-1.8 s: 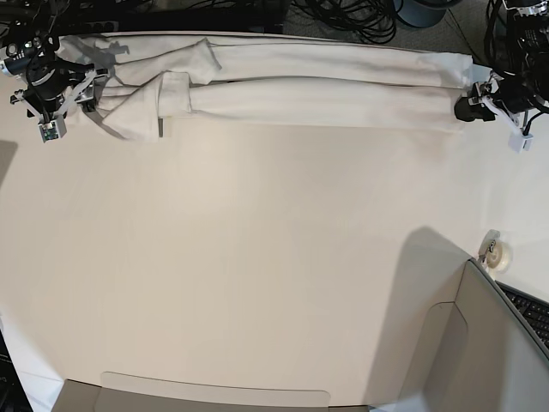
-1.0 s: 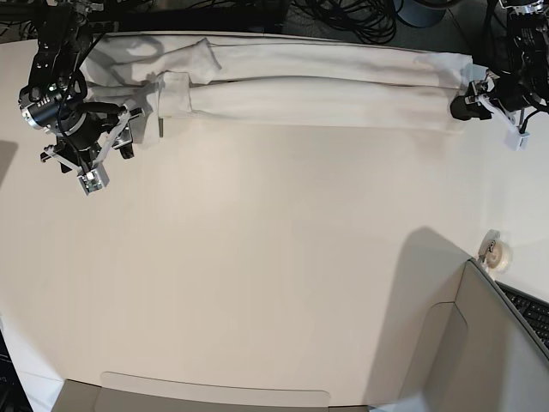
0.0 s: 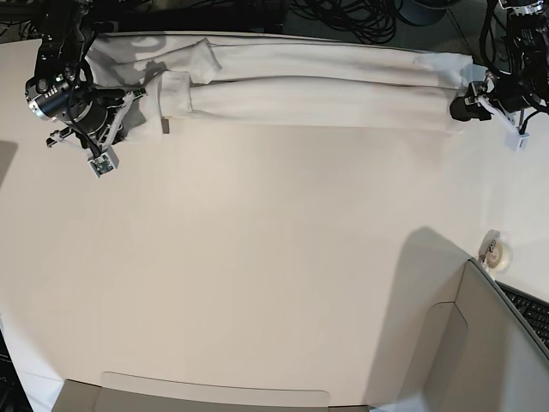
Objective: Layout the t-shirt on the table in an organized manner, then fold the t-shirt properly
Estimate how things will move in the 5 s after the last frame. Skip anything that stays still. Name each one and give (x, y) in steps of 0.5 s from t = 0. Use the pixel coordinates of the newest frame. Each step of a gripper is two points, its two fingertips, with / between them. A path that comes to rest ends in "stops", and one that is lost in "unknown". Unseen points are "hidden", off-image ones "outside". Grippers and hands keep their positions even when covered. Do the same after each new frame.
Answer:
robot's left gripper: (464, 116)/(453, 116) (461, 115)/(450, 115) (453, 113)/(442, 113) (454, 113)/(442, 113) (482, 121)/(467, 124) (482, 105)/(470, 111) (484, 95)/(474, 103) (470, 99)/(462, 107) (480, 91)/(477, 101) (475, 87)/(473, 97) (455, 90)/(452, 100)
robot's right gripper: (123, 131)/(122, 131) (156, 84)/(155, 84) (156, 68)/(155, 68) (167, 62)/(153, 73) (188, 86)/(173, 96) (196, 99)/(182, 109) (199, 107)/(184, 116) stops

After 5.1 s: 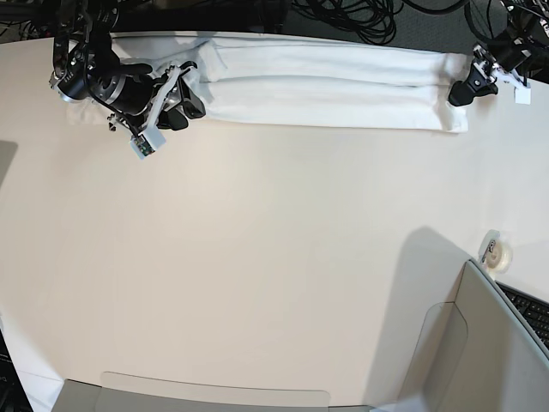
white t-shirt: (264, 82) (263, 84) (252, 85) (220, 84) (207, 83) (204, 83) stops
robot's left gripper: (455, 91)/(452, 100) (448, 94)/(447, 95) (425, 113)/(423, 112) (306, 107)/(304, 105) (249, 100)/(248, 97) (240, 95)/(238, 92) (238, 98)/(237, 95) (239, 96)/(235, 83) (243, 94)/(239, 81) (265, 106)/(259, 94) (266, 106)/(260, 94)
robot's right gripper: (202, 107)/(187, 117) (202, 109)/(187, 118) (160, 141)/(144, 146) (81, 115)/(66, 115) (59, 97)/(44, 95) (62, 91)/(48, 89) (62, 91)/(49, 88) (62, 93)/(49, 90) (63, 94)/(50, 91) (70, 87)/(51, 85) (74, 84)/(57, 80)

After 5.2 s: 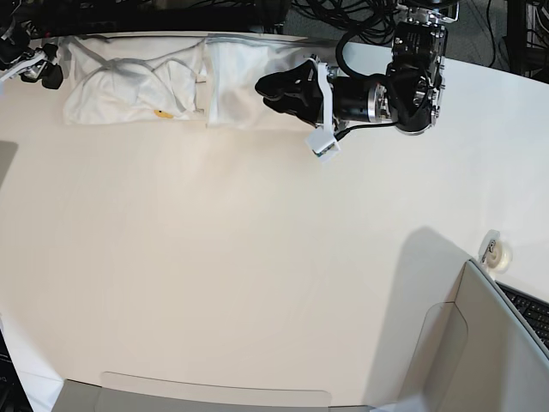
white t-shirt: (202, 82) (202, 82) (202, 82) (203, 82) (204, 82) (207, 82) (230, 87) (277, 96) (281, 111) (287, 124) (297, 129)
robot's left gripper: (266, 100)/(260, 88) (266, 100)/(260, 87) (271, 90)/(264, 78) (271, 92)/(264, 80) (287, 107)/(280, 96) (398, 134)/(388, 127) (421, 86)/(410, 80) (389, 91)/(378, 85) (374, 108)/(365, 103) (363, 116)/(353, 110) (363, 123)/(354, 118)
robot's right gripper: (62, 81)/(43, 76) (70, 83)/(49, 77) (94, 92)/(77, 85) (96, 91)/(78, 85) (90, 82)/(88, 81) (91, 83)/(89, 83) (115, 98)/(112, 99) (224, 109)/(221, 111) (280, 130)/(277, 133) (318, 154)/(315, 157) (343, 134)/(342, 138)

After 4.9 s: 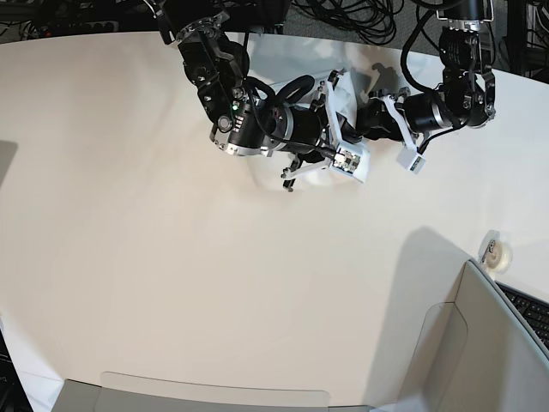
white t-shirt: (297, 129) (296, 130) (296, 130) (296, 130) (294, 130) (293, 127) (295, 124) (296, 123) (297, 121) stops
robot's left gripper: (363, 120)/(353, 115) (363, 124)/(354, 119) (364, 129)/(355, 124) (364, 128)/(355, 123) (364, 129)/(355, 124) (390, 146)/(379, 139) (341, 181)/(340, 181) (294, 176)/(293, 176) (337, 114)/(337, 114) (414, 131)/(414, 131) (364, 151)/(364, 151)
robot's right gripper: (348, 135)/(347, 139) (347, 114)/(334, 140) (373, 127)/(357, 168) (266, 193)/(266, 193) (272, 143)/(272, 143) (276, 129)/(276, 129) (279, 127)/(279, 127) (278, 124)/(278, 124) (275, 124)/(275, 124) (268, 135)/(268, 135) (269, 123)/(269, 123)

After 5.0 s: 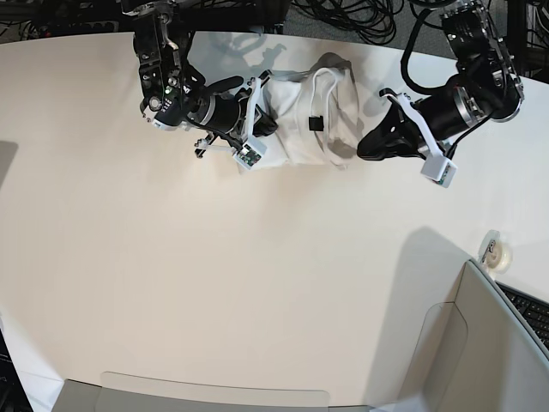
white t-shirt: (298, 118) (298, 118) (295, 118) (298, 121) (300, 124) (297, 122) (293, 119) (289, 116) (292, 120) (293, 123) (295, 129)
robot's left gripper: (364, 151)/(364, 151) (320, 132)/(319, 131) (311, 105)/(311, 105) (393, 141)/(392, 141) (406, 133)/(406, 132) (394, 74)/(394, 73) (328, 89)/(328, 89) (335, 122)/(335, 122) (340, 147)/(340, 147) (320, 166)/(320, 166) (313, 183)/(313, 183)
robot's right gripper: (269, 123)/(269, 123) (270, 120)/(270, 120) (270, 120)/(270, 120) (270, 118)/(270, 118) (270, 140)/(270, 140) (273, 203)/(273, 203) (246, 166)/(246, 166) (220, 107)/(220, 107) (226, 115)/(226, 115) (236, 114)/(236, 114) (235, 115)/(235, 115)

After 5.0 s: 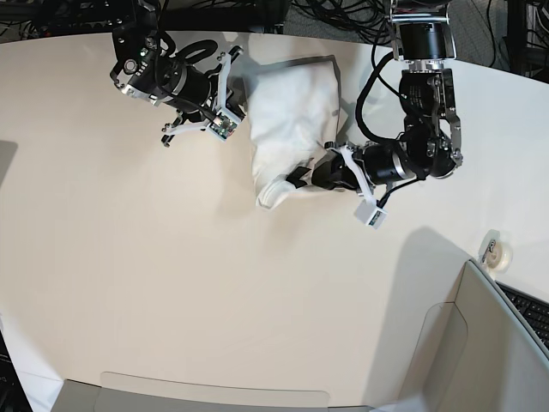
white t-shirt: (295, 129) (295, 129) (295, 129) (263, 131) (122, 138) (77, 136) (33, 134) (23, 134) (21, 134) (19, 132) (15, 129)
robot's left gripper: (313, 183)/(313, 183) (383, 183)/(382, 183) (463, 102)/(462, 102) (454, 90)/(454, 90) (432, 93)/(432, 93) (432, 99)/(431, 99) (427, 99)/(427, 99) (416, 101)/(416, 101) (416, 101)/(416, 101) (416, 100)/(415, 100) (451, 120)/(451, 120)
robot's right gripper: (235, 115)/(235, 115) (185, 180)/(185, 180) (298, 162)/(298, 162) (253, 122)/(253, 122) (91, 125)/(91, 125) (2, 97)/(2, 97) outside (34, 148)/(34, 148) (97, 104)/(97, 104) (42, 91)/(42, 91) (61, 108)/(60, 108)

